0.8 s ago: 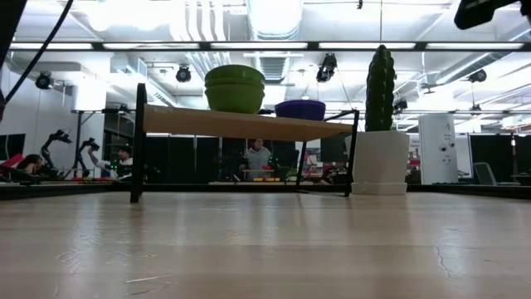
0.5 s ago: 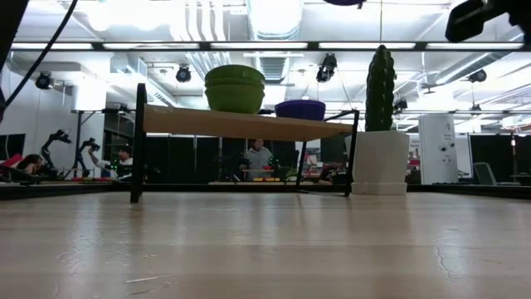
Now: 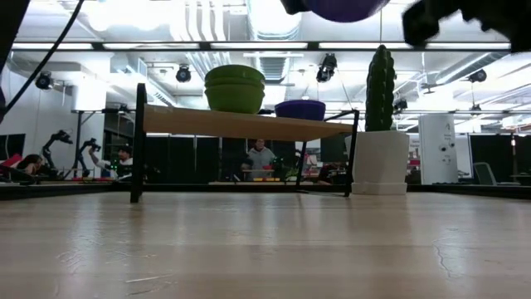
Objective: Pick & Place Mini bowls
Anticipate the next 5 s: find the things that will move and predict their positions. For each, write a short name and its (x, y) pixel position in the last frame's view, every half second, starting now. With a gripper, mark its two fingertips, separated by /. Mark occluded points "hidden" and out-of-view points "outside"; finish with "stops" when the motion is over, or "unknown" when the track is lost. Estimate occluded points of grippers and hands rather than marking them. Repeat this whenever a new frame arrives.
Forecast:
purple mini bowl: (346, 2) (340, 0) (348, 30) (355, 61) (346, 76) (326, 82) (306, 87) (301, 98) (305, 103) (304, 110) (304, 110)
robot's right gripper: outside outside outside outside (344, 63)/(344, 63) (324, 46)/(324, 46) (308, 86)/(308, 86) (304, 100)/(304, 100) (310, 103)/(310, 102) (310, 93)/(307, 91) (305, 50)/(304, 53)

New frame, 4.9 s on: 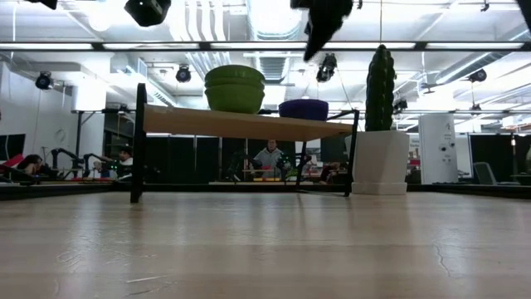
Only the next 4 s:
robot's left gripper: outside outside (136, 2)/outside (126, 12)/(117, 0) (114, 23)/(105, 13) (124, 53)/(114, 45) (120, 84)/(110, 77) stops
robot's right gripper: (307, 62)/(306, 64) (312, 15)/(312, 15) outside (390, 30)/(390, 30) (426, 46)/(425, 46) (434, 66)/(434, 66) stops

